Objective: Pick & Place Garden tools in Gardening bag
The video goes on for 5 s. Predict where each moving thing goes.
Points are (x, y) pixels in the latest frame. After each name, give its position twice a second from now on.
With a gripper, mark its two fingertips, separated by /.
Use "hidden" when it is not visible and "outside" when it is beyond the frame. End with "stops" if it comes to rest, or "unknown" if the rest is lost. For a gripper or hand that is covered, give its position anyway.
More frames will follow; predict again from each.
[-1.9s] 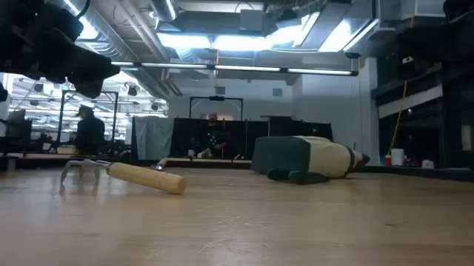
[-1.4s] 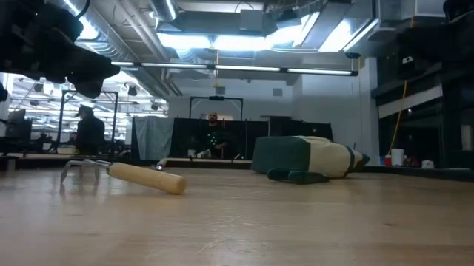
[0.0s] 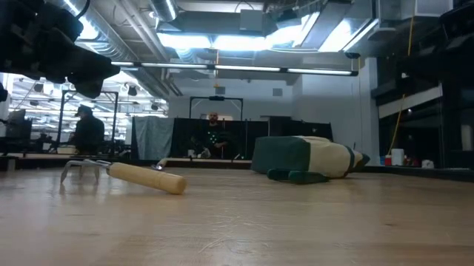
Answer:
robot's right gripper: (409, 66)/(401, 68) (397, 87)/(389, 89) (377, 30)/(370, 34) (374, 28)/(365, 32) (361, 81)/(353, 82) (347, 98)/(341, 98) (342, 97)/(336, 97) (313, 90)/(316, 94) (319, 94)/(323, 96) (328, 118)/(331, 120) (321, 123)/(335, 132)

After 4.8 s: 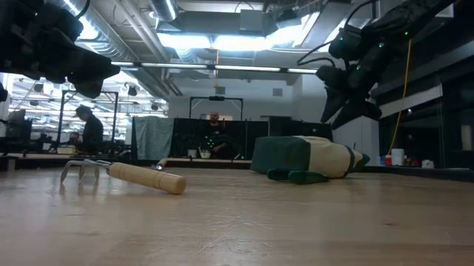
beige and green gardening bag: (308, 157) (308, 157) (308, 157) (299, 156) (288, 156) (278, 155) (270, 155) (274, 147) (297, 138) (309, 138) (295, 146)
robot's right gripper: (321, 123)/(331, 130) (319, 131)/(332, 141) (317, 139)/(329, 151) (313, 149)/(323, 163) (304, 139)/(309, 150) (292, 139)/(296, 146) (291, 149)/(291, 149) (288, 128)/(288, 128) (305, 97)/(305, 97) (307, 107)/(307, 107) (300, 115)/(300, 115)

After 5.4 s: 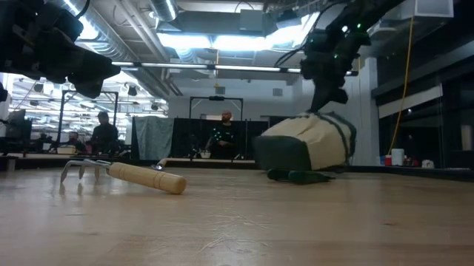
beige and green gardening bag: (305, 143) (326, 135) (312, 143) (306, 143) stops
robot's right gripper: (313, 110)/(313, 110) (312, 102)/(312, 102) (306, 133)/(306, 133) (296, 110)/(297, 110) (291, 89)/(295, 95) (289, 75)/(289, 83) (295, 71)/(287, 81) (306, 103)/(287, 104) (296, 143)/(279, 141) (296, 177)/(278, 173) (289, 182)/(276, 178)

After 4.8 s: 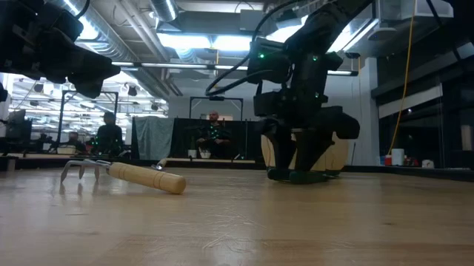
green-handled pruning shears: (298, 177) (300, 175) (302, 174) (280, 137) (241, 76) (221, 40) hidden hidden hidden hidden hidden
robot's right gripper: (295, 183)/(279, 179) (282, 180)/(277, 178) (284, 180)/(283, 180) (265, 161)/(265, 160) (217, 88)/(217, 90) (197, 1)/(196, 5) outside outside outside outside outside

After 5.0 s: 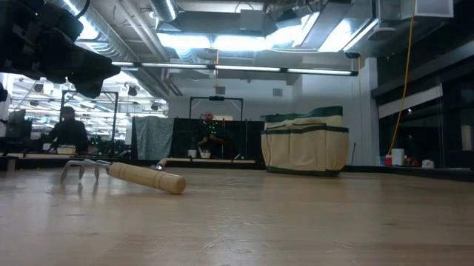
green-handled pruning shears: hidden (290, 18) (290, 45) (290, 77) (290, 97) (291, 99) (290, 103) (293, 104) (300, 107) (302, 123) (301, 125)
robot's right gripper: outside (277, 6)/(277, 8) (276, 46)/(276, 48) (284, 92)/(285, 93) (284, 99)/(286, 100) (287, 101)/(288, 101) (289, 102)/(291, 103) (291, 104)/(293, 105) (299, 109)/(302, 110) (299, 109)/(306, 112) (300, 102)/(308, 106)

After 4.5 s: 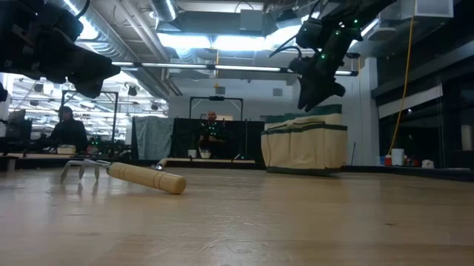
robot's right gripper: (299, 109)/(306, 112) (300, 102)/(308, 106) (305, 79)/(311, 87) (315, 66)/(319, 78) (344, 53)/(346, 69) (410, 3)/(419, 29) outside outside outside outside outside

